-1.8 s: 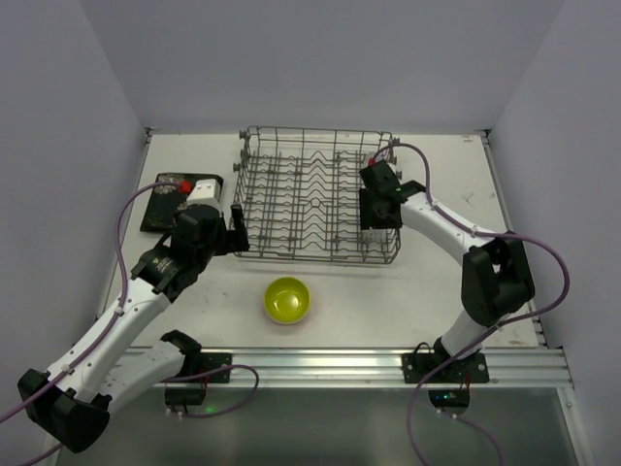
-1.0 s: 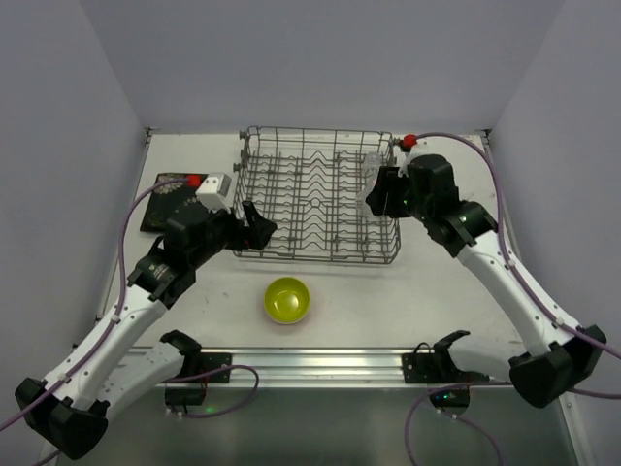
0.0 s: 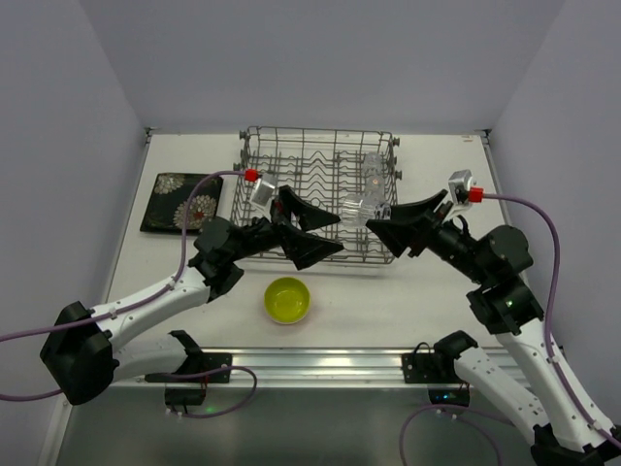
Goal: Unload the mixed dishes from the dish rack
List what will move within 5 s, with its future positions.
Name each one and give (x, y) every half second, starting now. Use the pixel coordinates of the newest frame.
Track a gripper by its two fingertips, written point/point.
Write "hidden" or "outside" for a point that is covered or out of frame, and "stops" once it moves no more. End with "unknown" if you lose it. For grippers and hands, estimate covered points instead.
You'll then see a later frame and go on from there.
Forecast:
clear drinking glass: (365, 212) (353, 226) (358, 219) (366, 217) (393, 235) (430, 231) hidden hidden hidden hidden hidden
robot's left gripper: (339, 218)/(342, 244) (340, 230)/(339, 241) (341, 241)/(341, 241) (360, 219)/(360, 219) (381, 247)/(381, 247) (429, 238)/(429, 238) (429, 292)/(429, 293) (421, 302)/(420, 304) (413, 307)/(412, 311) (417, 304)/(413, 314) (430, 284)/(422, 315)
robot's right gripper: (368, 220)/(379, 207) (359, 234)/(366, 218) (359, 241)/(365, 221) (384, 206)/(414, 197) (467, 196)/(504, 209) (480, 211)/(517, 225) (497, 216)/(534, 233) (502, 216)/(539, 233) (500, 217)/(538, 233) stops

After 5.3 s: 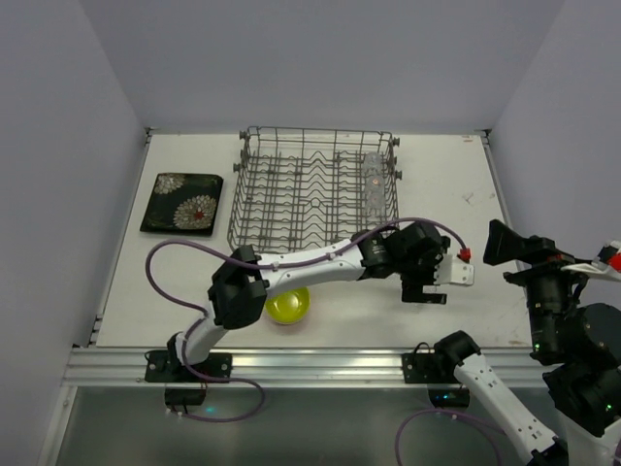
clear drinking glass: (375, 201) hidden hidden hidden hidden hidden hidden (360, 184) (342, 187) (330, 192) (332, 195)
robot's left gripper: (431, 262)/(428, 298) (372, 177)/(400, 197) (363, 186)/(391, 195) (365, 197)/(387, 202) (367, 199)/(387, 204) (369, 200)/(384, 204) (371, 193)/(387, 196) (355, 187)/(372, 190) (305, 155)/(313, 161) (319, 184)/(317, 187) (322, 187)/(318, 188)
robot's right gripper: (495, 217)/(533, 232) (483, 209)/(521, 224) (470, 208)/(508, 222) (465, 209)/(504, 221) (460, 209)/(499, 220) (457, 210)/(496, 220) (457, 210)/(496, 220) (440, 203)/(479, 213) (350, 207)/(366, 204) (344, 203)/(346, 190) (342, 201)/(341, 194)

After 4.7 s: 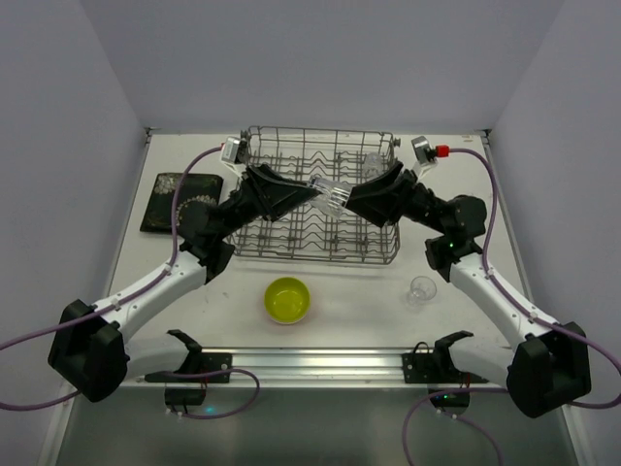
clear drinking glass: (331, 195) (335, 194) (366, 185) (418, 187) (432, 218) (429, 241) stops
robot's left gripper: (320, 187)/(317, 189) (326, 189)/(321, 190) (312, 164)/(325, 162) (256, 165)/(287, 164) (257, 174)/(291, 177) (260, 176)/(293, 180) (319, 163)/(353, 170) (352, 178)/(377, 192) (366, 172)/(388, 186) (367, 177)/(387, 190) (372, 179)/(385, 187)
robot's right gripper: (344, 201)/(343, 192) (340, 198)/(340, 195) (370, 182)/(371, 181) (446, 200)/(446, 200) (438, 240)/(439, 240) (428, 242)/(452, 252) (445, 196)/(477, 214) (418, 229)/(444, 225) stops

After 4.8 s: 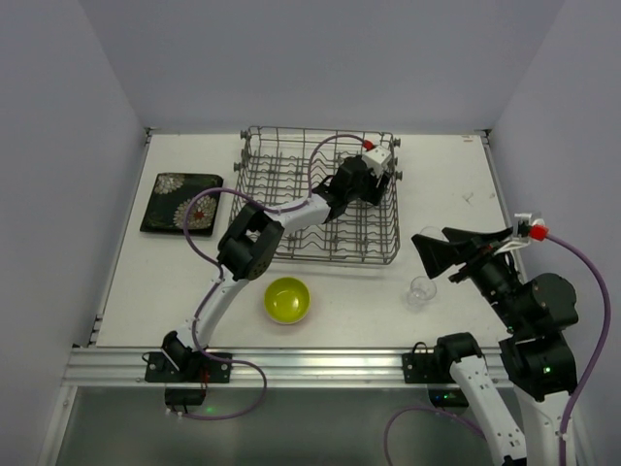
clear drinking glass: hidden hidden hidden (367, 169) (312, 187) (310, 196) (310, 194) (416, 179) (445, 203) stops
robot's left gripper: (370, 179)/(386, 190) (372, 179)/(385, 187) (372, 168)/(386, 175) (356, 149)/(372, 155) (300, 173)/(304, 174) (297, 188)/(299, 186) (296, 188)/(299, 183) (247, 170)/(274, 162) (263, 191)/(296, 192) (262, 193)/(294, 195) (272, 196)/(304, 199)
robot's right gripper: (416, 233)/(443, 226) (414, 231)/(442, 225) (412, 229)/(440, 224) (412, 221)/(442, 218) (337, 215)/(341, 213) (311, 207)/(313, 199) (310, 202)/(311, 201) (423, 174)/(424, 175) (438, 202)/(439, 202) (435, 202)/(442, 204) (435, 187)/(457, 195)

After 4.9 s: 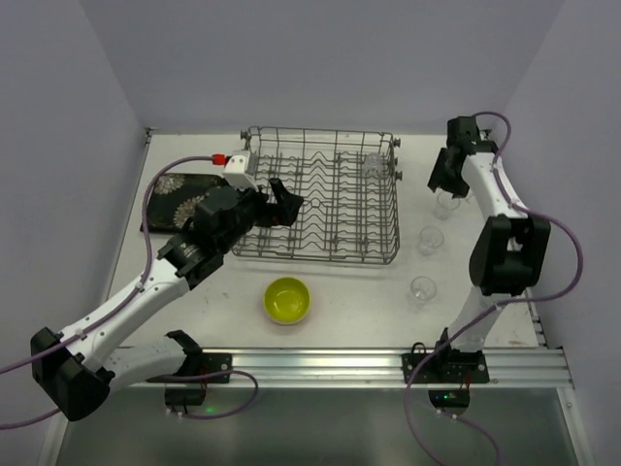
clear drinking glass: (374, 165) (374, 165) (374, 165) (374, 165) (374, 165) hidden hidden (289, 137) (295, 196) (291, 202) (293, 201)
robot's left gripper: (269, 195)/(302, 198) (330, 159)/(361, 167) (353, 158)/(379, 170) (360, 146)/(385, 159) (363, 155)/(382, 165) (372, 156)/(385, 163) (362, 136)/(378, 141) (276, 118)/(284, 116) (289, 192)/(285, 185) (287, 194)/(280, 187) (287, 193)/(280, 186)
robot's right gripper: (435, 191)/(453, 196) (411, 198)/(439, 204) (409, 230)/(436, 230) (404, 235)/(429, 231) (400, 240)/(425, 234) (399, 241)/(424, 235) (398, 236)/(422, 231) (376, 211)/(391, 206) (315, 206)/(328, 192) (297, 212)/(306, 203) (300, 203)/(304, 200)

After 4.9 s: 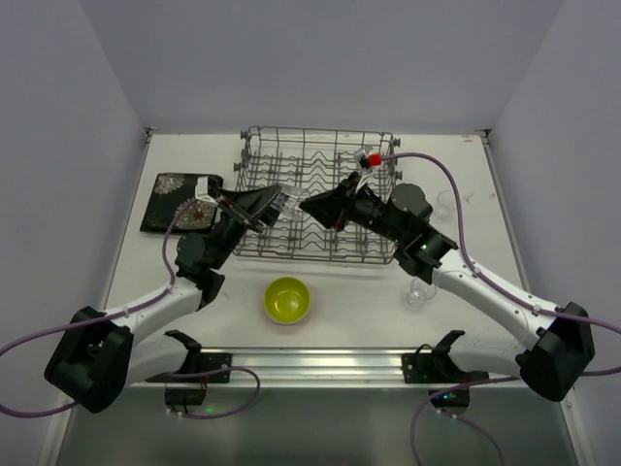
clear drinking glass: (291, 202) (305, 197) (323, 213) (346, 260) (370, 308) stops
robot's left gripper: (287, 193)/(280, 186) (292, 198)/(282, 190) (282, 185)/(290, 172) (256, 175)/(281, 173) (256, 181)/(284, 182) (259, 182)/(287, 183) (209, 191)/(239, 178) (116, 200)/(157, 181) (128, 237)/(170, 223) (140, 239)/(180, 227) (143, 242)/(182, 229)
robot's right gripper: (300, 204)/(305, 200) (304, 200)/(305, 200) (374, 191)/(375, 191) (390, 270)/(391, 270) (384, 308)/(384, 308) (370, 307)/(390, 302) (405, 208)/(443, 213) (450, 235)/(490, 233) (474, 258)/(517, 260) (473, 255)/(517, 256) (463, 250)/(506, 251)

